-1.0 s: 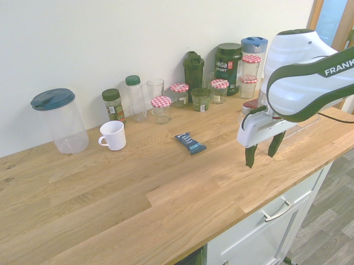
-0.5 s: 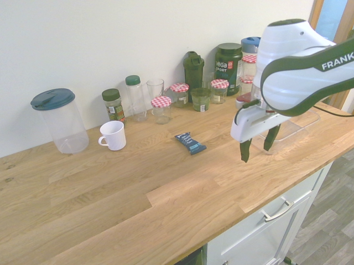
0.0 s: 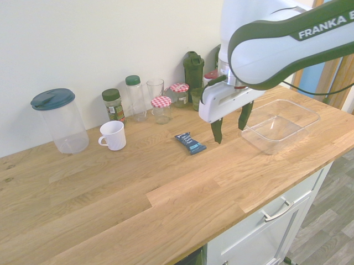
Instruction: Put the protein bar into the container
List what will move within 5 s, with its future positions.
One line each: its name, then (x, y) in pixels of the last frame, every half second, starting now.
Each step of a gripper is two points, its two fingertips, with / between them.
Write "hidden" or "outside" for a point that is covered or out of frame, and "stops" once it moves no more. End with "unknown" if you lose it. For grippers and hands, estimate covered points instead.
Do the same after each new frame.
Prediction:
blue protein bar: (190, 144) (190, 144) (190, 144) (190, 144) (190, 144) (190, 144) (189, 144) (193, 135) (208, 122) (254, 108) (289, 102)
robot gripper: (219, 143)/(241, 130) (197, 141)/(220, 129) (188, 144)/(210, 134) (182, 145)/(202, 135) (183, 149)/(202, 140) (182, 151)/(199, 142) (185, 149)/(196, 143) (190, 140)/(199, 135) (205, 126)/(213, 122) (251, 113)/(259, 109) (285, 107)/(293, 103)

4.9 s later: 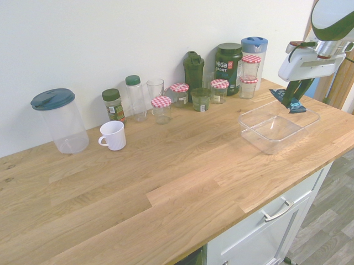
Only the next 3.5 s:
blue protein bar: (288, 101) (292, 107) (289, 108) (287, 112) (285, 115) (284, 118) (284, 119) (279, 127)
robot gripper: (285, 106)/(293, 102) (289, 112)/(297, 108) (287, 113)/(294, 109) (284, 117)/(292, 113) (283, 120)/(291, 116) (282, 123)/(290, 119) (282, 124)/(290, 120) (279, 124)/(291, 121)

